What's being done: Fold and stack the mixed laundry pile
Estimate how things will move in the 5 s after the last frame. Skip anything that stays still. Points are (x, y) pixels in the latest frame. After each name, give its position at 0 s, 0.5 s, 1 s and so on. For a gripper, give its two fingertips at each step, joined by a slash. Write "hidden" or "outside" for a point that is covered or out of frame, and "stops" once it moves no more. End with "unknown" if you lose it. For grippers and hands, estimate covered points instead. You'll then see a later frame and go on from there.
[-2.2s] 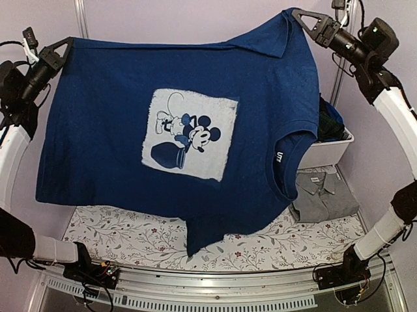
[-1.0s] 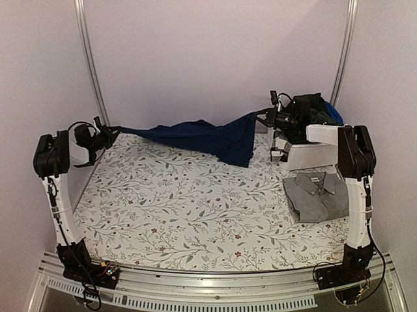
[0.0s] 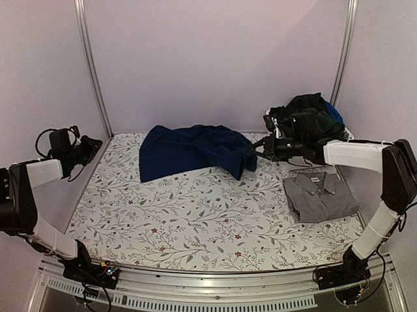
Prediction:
navy Mickey Mouse T-shirt: (194, 150) (195, 151) (195, 151) (194, 157) (192, 169) (192, 178) (192, 183) (192, 183) (189, 185) (186, 188) (186, 188)
robot's left gripper: (101, 144)/(102, 142) (133, 170)/(143, 165) (140, 177)/(146, 175) (125, 181)/(125, 181) (104, 187)/(104, 187) (97, 185)/(98, 184) (97, 175)/(108, 171) (125, 198)/(134, 194) (116, 203)/(123, 197) (117, 194)/(127, 188) (119, 196)/(130, 189)
robot's right gripper: (249, 149)/(249, 149) (261, 167)/(261, 167) (261, 168)/(262, 168) (264, 176)/(264, 176) (264, 205)/(264, 205) (260, 221)/(262, 221) (253, 198)/(263, 199) (231, 201)/(242, 198) (233, 215)/(243, 212) (234, 215)/(245, 212) (230, 217)/(240, 213)

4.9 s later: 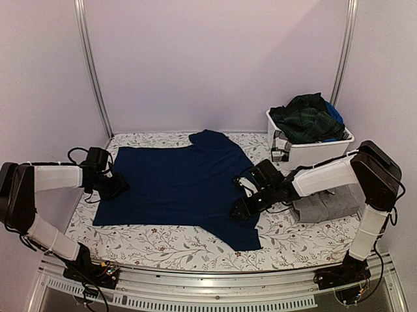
robot's left gripper: (119, 195)/(130, 188) (115, 212)/(125, 205) (110, 182)/(125, 171) (114, 140)/(129, 132) (121, 148)/(133, 142) (122, 152)/(134, 145) (125, 146)/(136, 140) (124, 143)/(135, 137) (122, 147)/(134, 141) (115, 150)/(126, 143) (119, 149)/(128, 144)
robot's right gripper: (230, 217)/(240, 213) (229, 234)/(238, 230) (235, 205)/(248, 202) (227, 123)/(239, 121) (226, 150)/(236, 147) (229, 159)/(239, 156) (233, 137)/(243, 135) (234, 146)/(244, 144) (235, 151)/(244, 148) (238, 150)/(239, 150) (238, 150)/(238, 150)

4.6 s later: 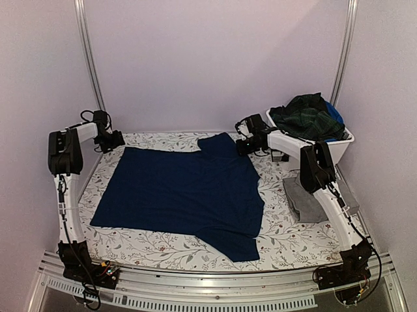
navy Mickey Mouse T-shirt: (186, 194) (186, 194) (186, 194) (186, 194) (186, 192) (186, 194) (186, 198) (186, 202) stops
robot's left gripper: (113, 149)/(125, 143) (122, 148)/(129, 144) (129, 146)/(130, 145) (128, 148)/(128, 148) (122, 137)/(122, 137) (120, 149)/(120, 149) (108, 158)/(108, 158) (107, 171)/(107, 171) (108, 176)/(108, 176) (108, 175)/(109, 174) (106, 158)/(116, 152)
robot's right gripper: (238, 150)/(238, 150) (238, 150)/(238, 150) (239, 150)/(239, 150) (240, 150)/(241, 150) (240, 138)/(240, 138) (241, 148)/(241, 148) (243, 155)/(243, 155) (244, 168)/(245, 168) (244, 170)/(244, 170) (244, 178)/(246, 177) (240, 151)/(250, 149)

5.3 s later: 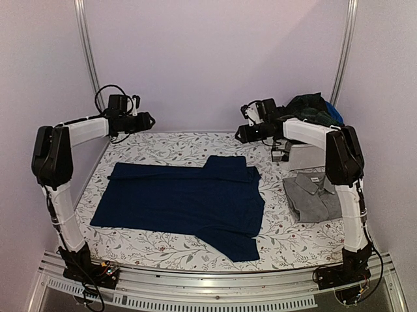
robot's left gripper: (144, 125)/(155, 122) (197, 144)/(207, 145) (203, 153)/(213, 155) (209, 155)/(214, 157) (209, 154)/(209, 154) (202, 143)/(202, 143) (197, 175)/(197, 175) (193, 176)/(193, 176) (191, 177)/(191, 177) (185, 183)/(189, 185) (142, 162)/(150, 161)
robot's right gripper: (236, 137)/(246, 135) (239, 158)/(249, 156) (239, 159)/(248, 157) (239, 159)/(243, 158) (239, 157)/(240, 157) (237, 152)/(238, 152) (236, 174)/(236, 174) (230, 182)/(230, 182) (227, 184)/(227, 184) (225, 194)/(227, 193) (231, 188)/(239, 184)

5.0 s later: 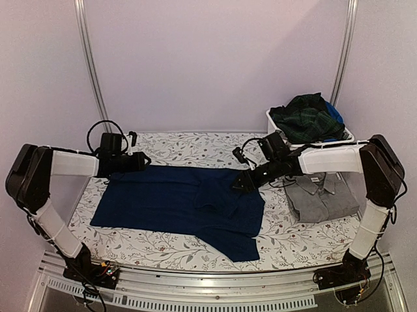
robot's left gripper: (142, 162)/(150, 161) (105, 177)/(112, 172) (104, 181)/(109, 178) (105, 179)/(108, 177) (106, 179)/(112, 174) (104, 178)/(112, 171) (111, 178)/(112, 176) (107, 175)/(107, 175) (140, 157)/(148, 154) (198, 185)/(206, 189) (209, 188)/(216, 194)
robot's right gripper: (231, 188)/(239, 184) (237, 187)/(246, 184) (238, 185)/(248, 181) (240, 181)/(249, 177) (240, 178)/(250, 174) (240, 177)/(250, 174) (240, 177)/(250, 174) (240, 173)/(250, 170) (241, 174)/(251, 171) (242, 196)/(251, 196) (240, 195)/(246, 196)

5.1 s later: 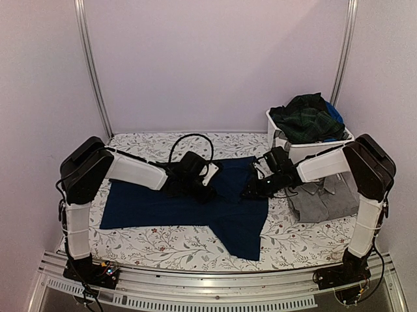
navy Mickey Mouse T-shirt: (192, 199) (192, 199) (192, 199) (192, 199) (192, 199) (191, 198) (191, 197) (188, 194) (186, 189) (186, 184) (186, 183)
robot's left gripper: (209, 189)/(215, 195) (202, 193)/(202, 193) (160, 181)/(173, 185) (115, 198)/(129, 188) (95, 216)/(108, 200) (96, 234)/(104, 218) (100, 231)/(103, 225) (101, 218)/(101, 218) (99, 203)/(99, 203) (98, 192)/(98, 192) (103, 188)/(103, 188)
robot's right gripper: (241, 195)/(245, 196) (243, 197)/(243, 197) (250, 196)/(257, 197) (260, 233)/(269, 235) (253, 242)/(257, 243) (250, 232)/(251, 232) (248, 227)/(248, 227) (241, 210)/(242, 210) (247, 188)/(247, 188) (242, 163)/(242, 163) (241, 160)/(241, 160)

